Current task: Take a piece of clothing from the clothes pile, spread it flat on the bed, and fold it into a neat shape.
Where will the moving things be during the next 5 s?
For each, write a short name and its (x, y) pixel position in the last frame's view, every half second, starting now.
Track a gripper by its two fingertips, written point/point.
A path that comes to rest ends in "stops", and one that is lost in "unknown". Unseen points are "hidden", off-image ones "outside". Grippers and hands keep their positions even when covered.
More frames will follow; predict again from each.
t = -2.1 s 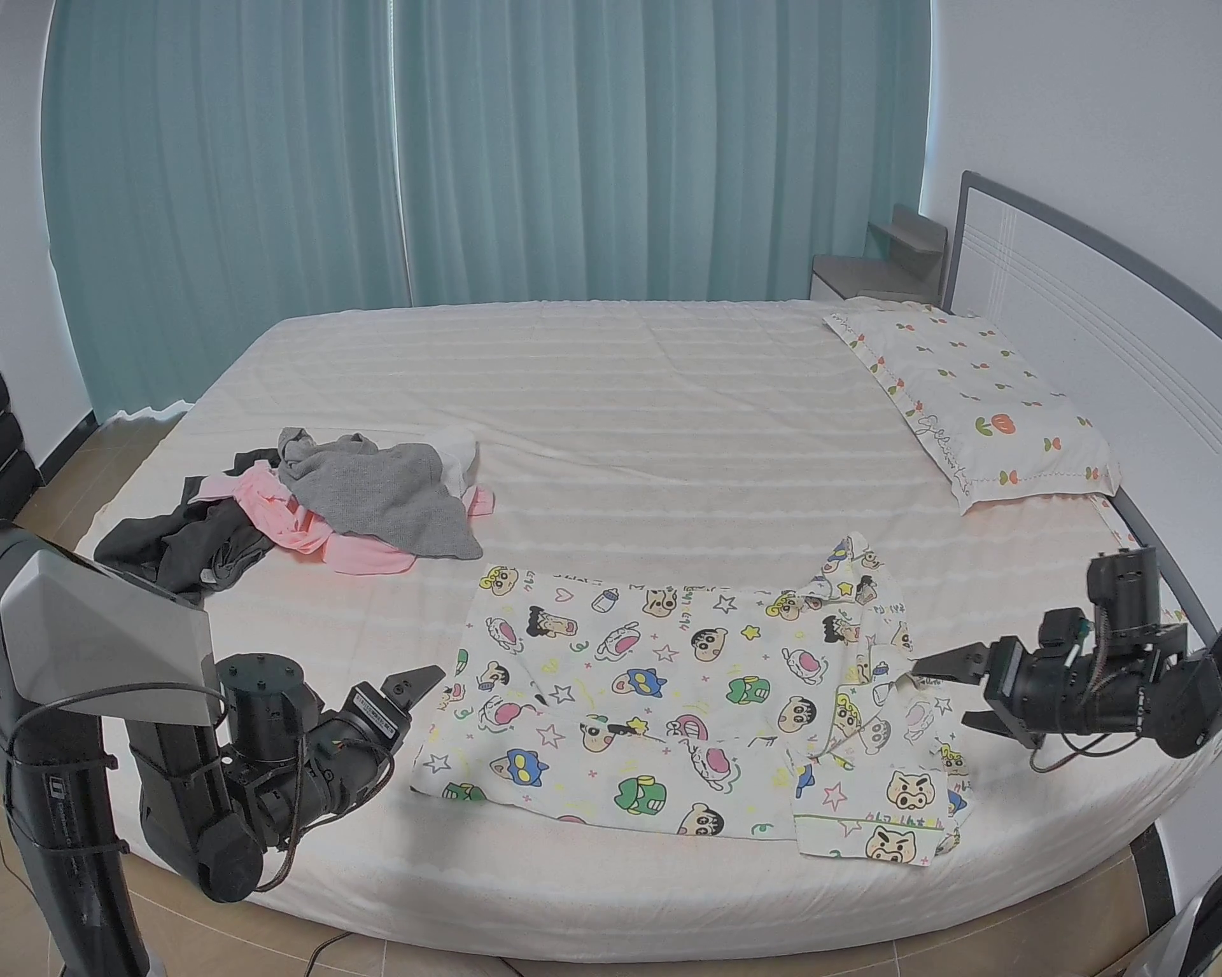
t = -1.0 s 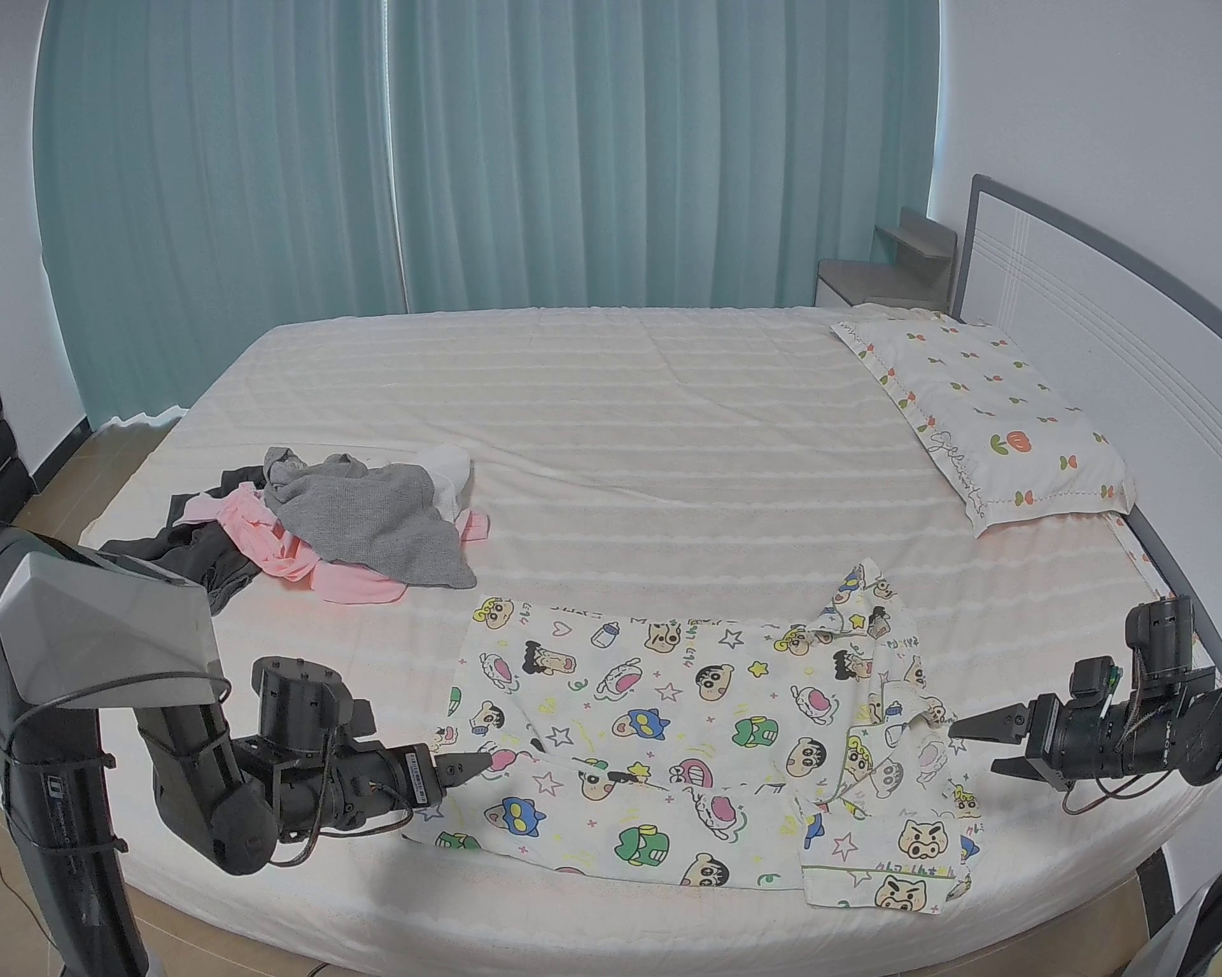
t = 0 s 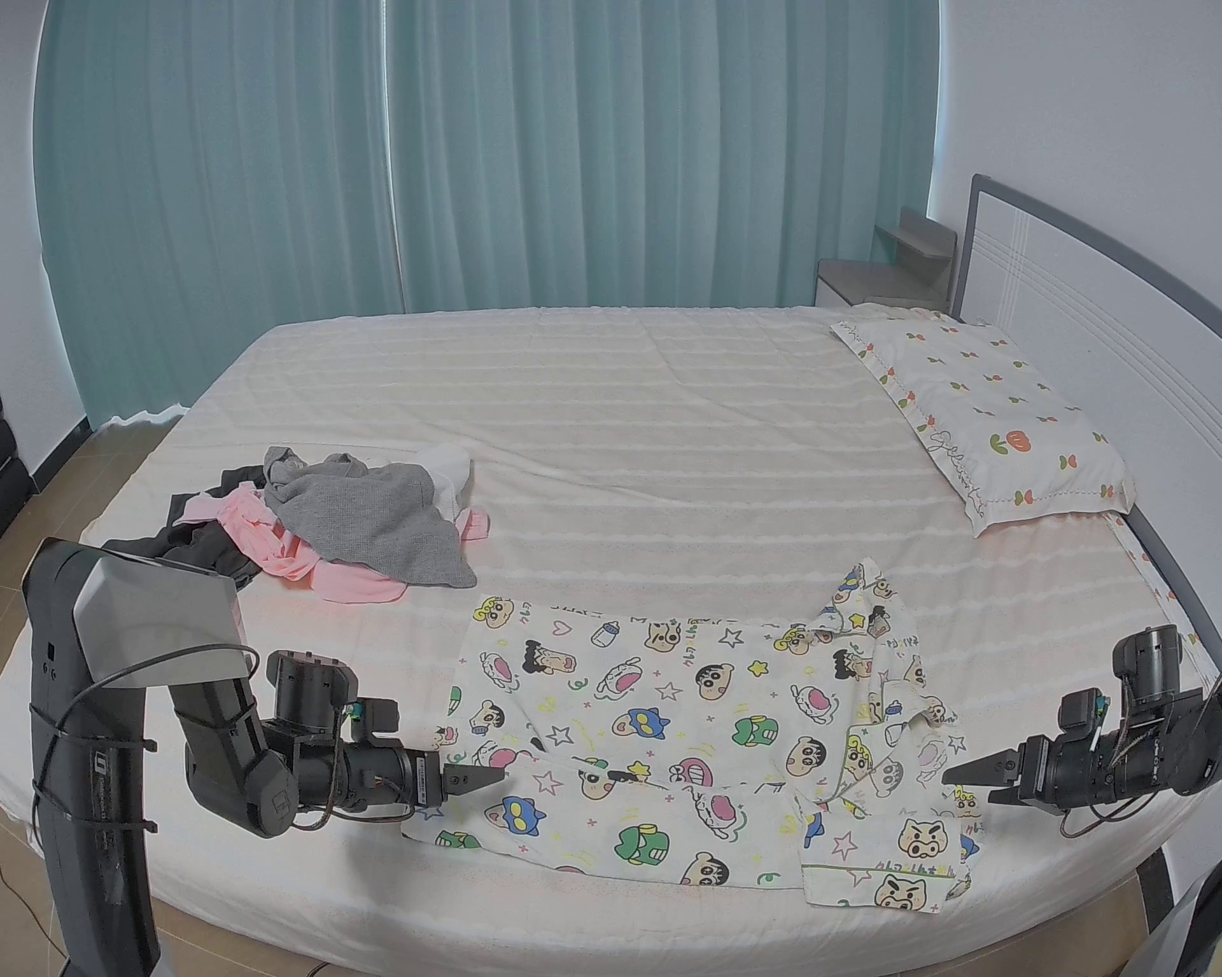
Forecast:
robot's left gripper: (436, 764)/(500, 772) (449, 779)/(453, 780) (437, 796)/(440, 796) (427, 820)/(431, 820) (421, 819)/(439, 822) (384, 816)/(449, 819) (382, 820)/(436, 811) stops
robot's right gripper: (945, 777)/(990, 796) (942, 776)/(988, 795) (942, 778)/(987, 797) (940, 780)/(985, 798) (939, 784)/(985, 800) (941, 797)/(988, 790) (928, 829)/(966, 803) (922, 837)/(936, 824) (933, 824)/(935, 823) (951, 787)/(952, 786) (939, 783)/(947, 779)

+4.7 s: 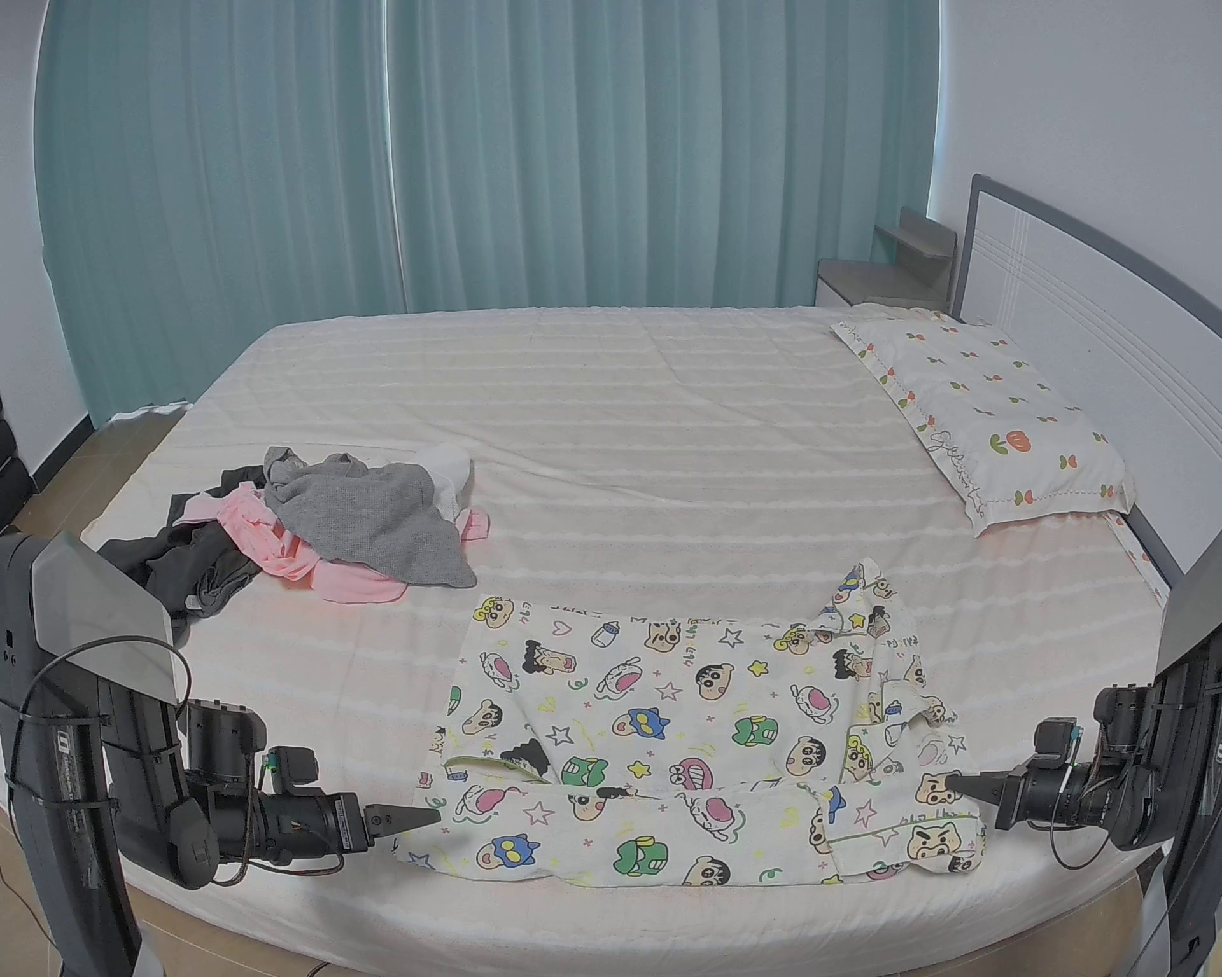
white cartoon-print shirt: (699, 746) (697, 748) (697, 748) (697, 748) (688, 747) (678, 756) (670, 769) (663, 782) (664, 794) stops
robot's left gripper: (381, 824)/(435, 815) (381, 825)/(435, 816) (380, 819)/(434, 812) (380, 821)/(433, 812) (381, 821)/(434, 813) (379, 815)/(431, 806) (379, 809)/(428, 792) (361, 796)/(410, 779) (331, 735)/(376, 711) (367, 624)/(427, 596) (421, 646)/(488, 629)
robot's right gripper: (947, 782)/(948, 781) (927, 787)/(962, 770) (942, 769)/(982, 753) (954, 730)/(988, 727) (952, 733)/(986, 732) (952, 734)/(986, 733) (951, 737)/(986, 737) (950, 739)/(985, 739) stops

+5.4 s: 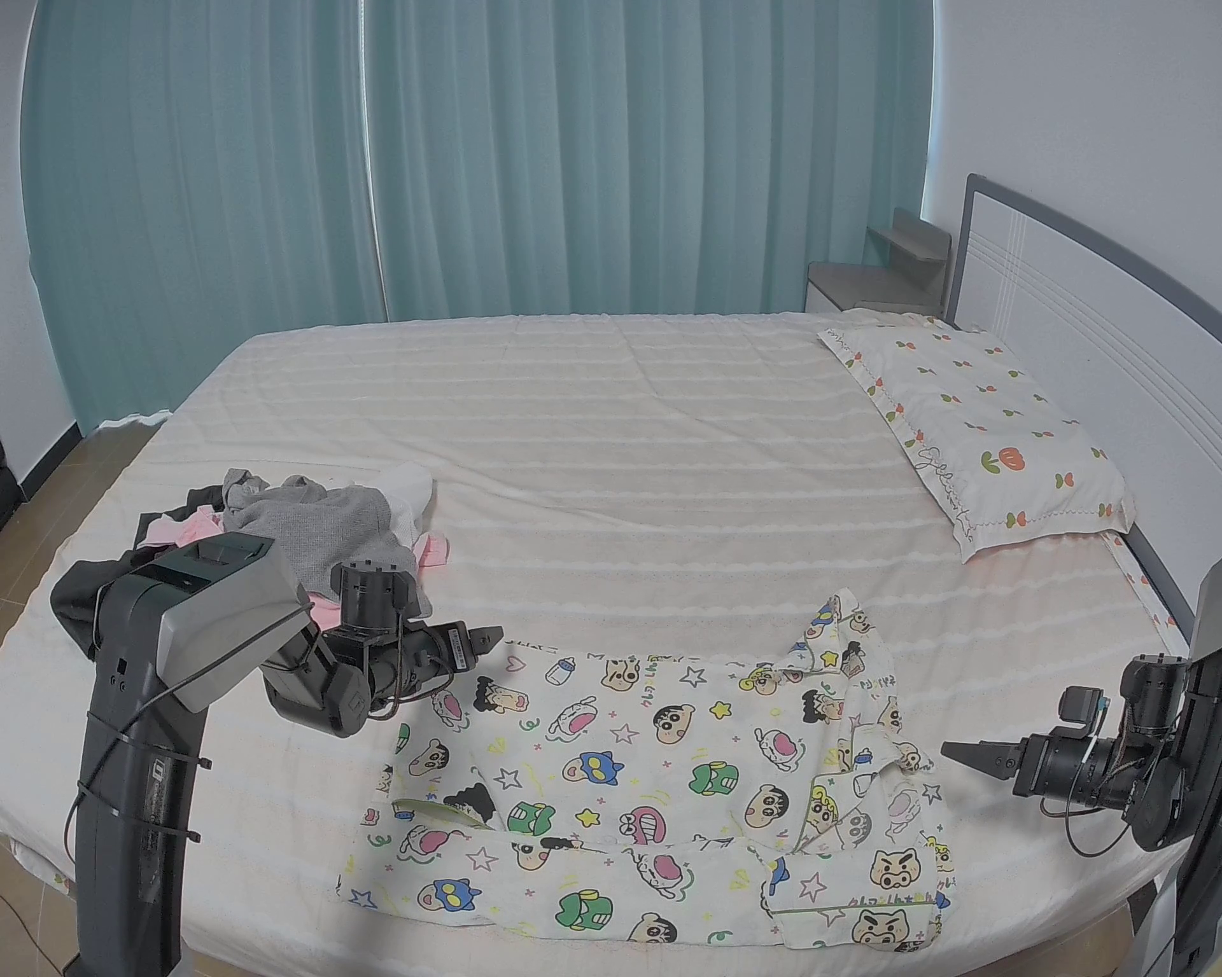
robot's left gripper: (426, 645)/(496, 633) (422, 661)/(492, 652) (445, 653)/(448, 652) (431, 647)/(434, 646) (432, 645)/(436, 645) (430, 640)/(434, 640) stops
robot's right gripper: (946, 746)/(981, 746) (944, 750)/(980, 749) (941, 729)/(979, 733) (848, 614)/(891, 642) (787, 638)/(842, 669) (773, 655)/(834, 685) (758, 582)/(805, 630) (805, 524)/(841, 576) (852, 596)/(906, 623) (835, 621)/(885, 645) (854, 641)/(856, 642)

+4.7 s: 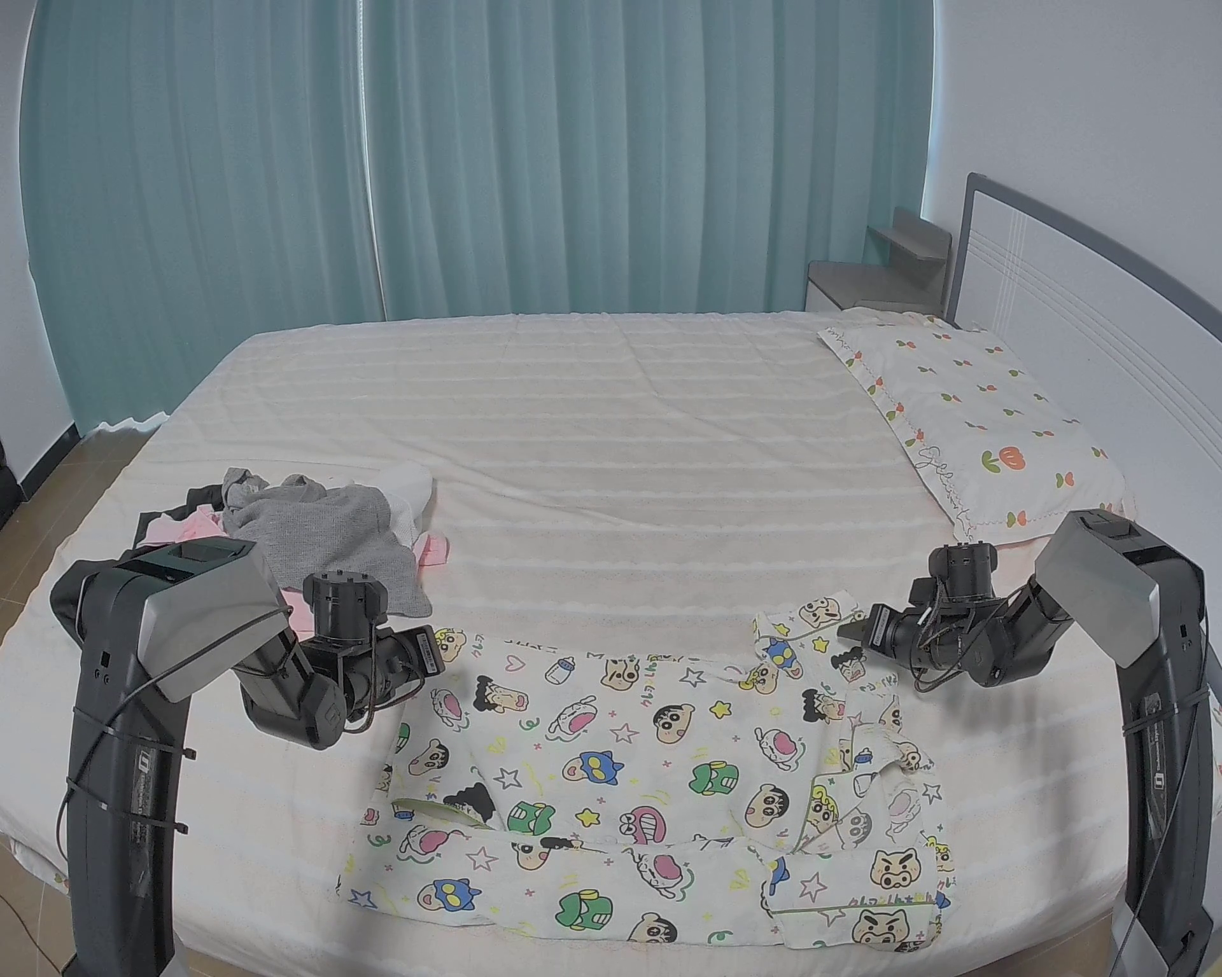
robot's left gripper: (423, 643)/(427, 642) (420, 633)/(424, 632) (417, 625)/(421, 624) (400, 633)/(468, 618) (427, 647)/(498, 638) (468, 645)/(472, 645) (444, 633)/(447, 633) (422, 613)/(425, 612) (426, 623)/(435, 621) (434, 644)/(503, 624) (456, 644)/(500, 631)
robot's right gripper: (843, 637)/(858, 644) (861, 625)/(862, 626) (880, 624)/(882, 625) (883, 626)/(884, 627) (885, 622)/(886, 623) (884, 622)/(886, 623) (889, 617)/(891, 618) (893, 611)/(895, 612) (888, 619)/(889, 620) stops

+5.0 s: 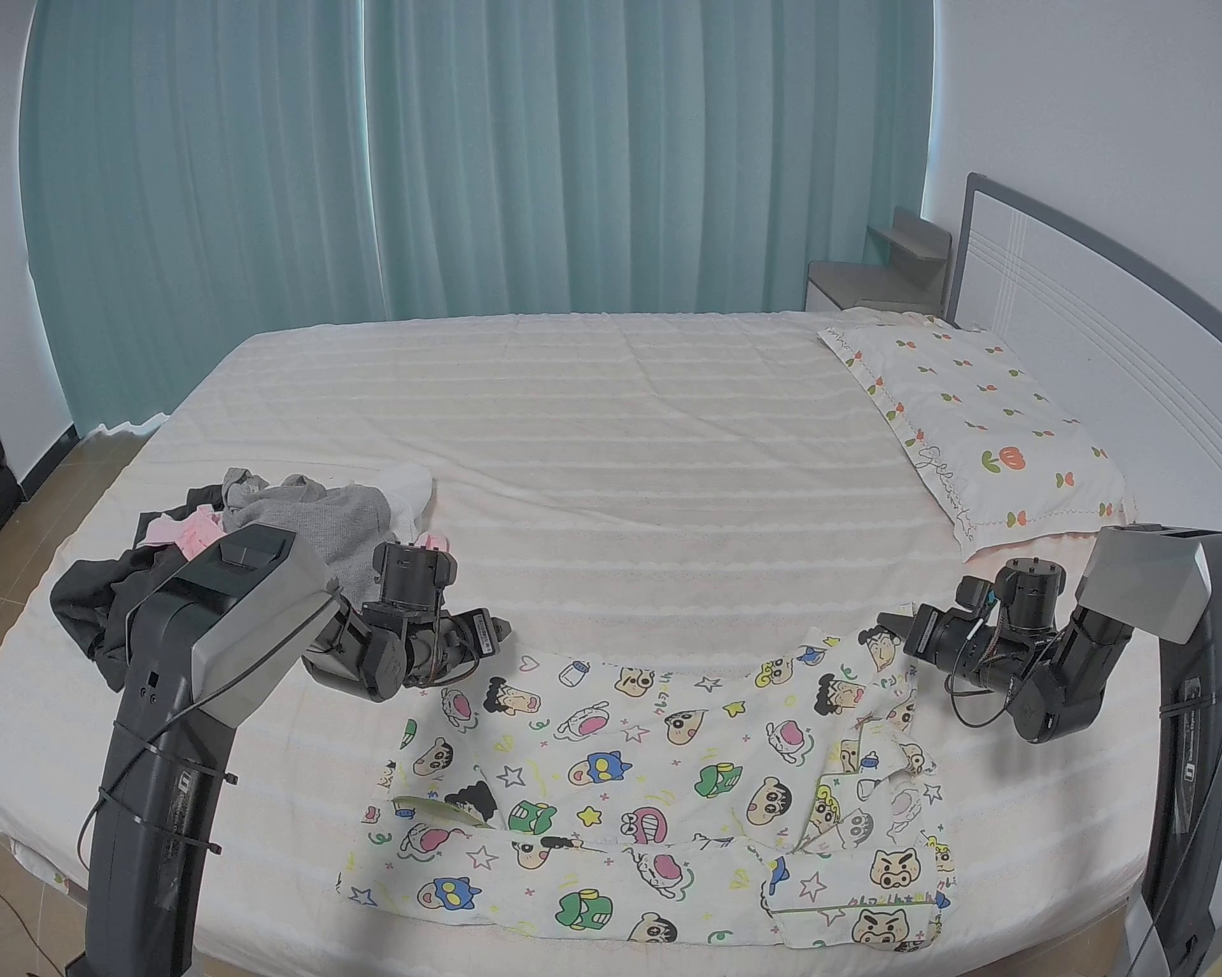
white cartoon-print shirt: (666, 792) (666, 792) (664, 786) (663, 780) (663, 777) (661, 786) (659, 811) (657, 835) (657, 847) stops
robot's left gripper: (456, 644)/(500, 631) (467, 632)/(469, 632) (452, 613)/(455, 612) (438, 608)/(441, 607) (427, 596)/(429, 596) (415, 620)/(417, 619) (399, 681)/(401, 680) (391, 726)/(393, 726) (385, 766)/(388, 766) (384, 794)/(393, 794) (337, 790)/(412, 778)
robot's right gripper: (882, 617)/(884, 618) (883, 620)/(884, 621) (891, 608)/(892, 609) (900, 606)/(902, 607) (906, 600)/(908, 600) (915, 637)/(916, 637) (920, 701)/(922, 700) (921, 754)/(923, 753) (919, 801)/(921, 799) (916, 823)/(919, 821) (913, 816)/(969, 782)

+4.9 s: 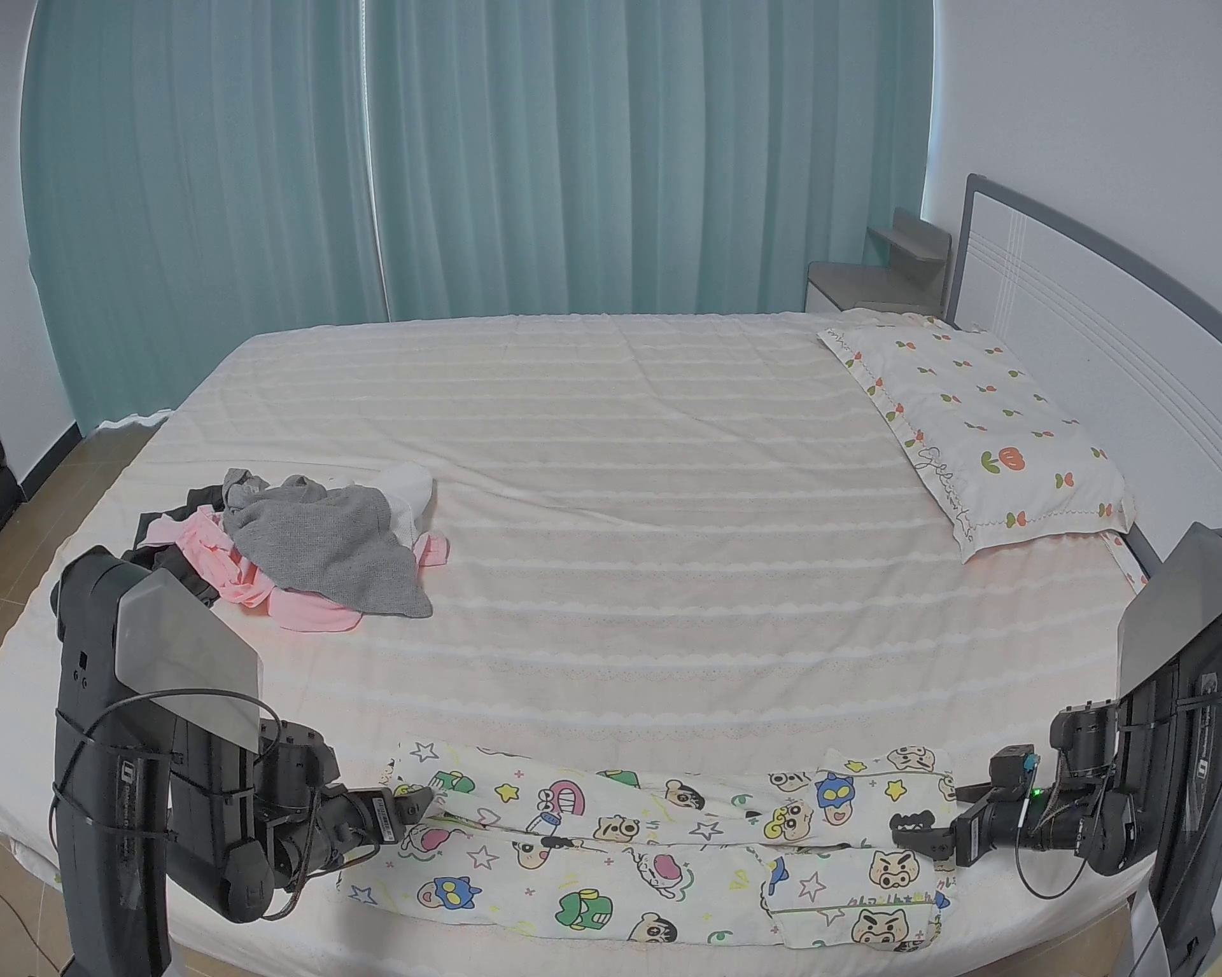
robot's left gripper: (344, 795)/(422, 790) (305, 764)/(359, 718) (316, 752)/(342, 678) (329, 767)/(354, 693) (333, 774)/(360, 702) (338, 777)/(368, 706) (344, 746)/(400, 695) (383, 755)/(454, 731) (395, 736)/(464, 722) (407, 753)/(476, 742) (416, 724)/(480, 700)
robot's right gripper: (900, 830)/(956, 793) (965, 767)/(1017, 746) (891, 711)/(934, 729) (824, 771)/(875, 782) (817, 801)/(873, 809) (820, 779)/(882, 782) (906, 721)/(949, 753) (946, 695)/(978, 736) (954, 696)/(985, 737) (951, 700)/(982, 740) (948, 705)/(981, 743)

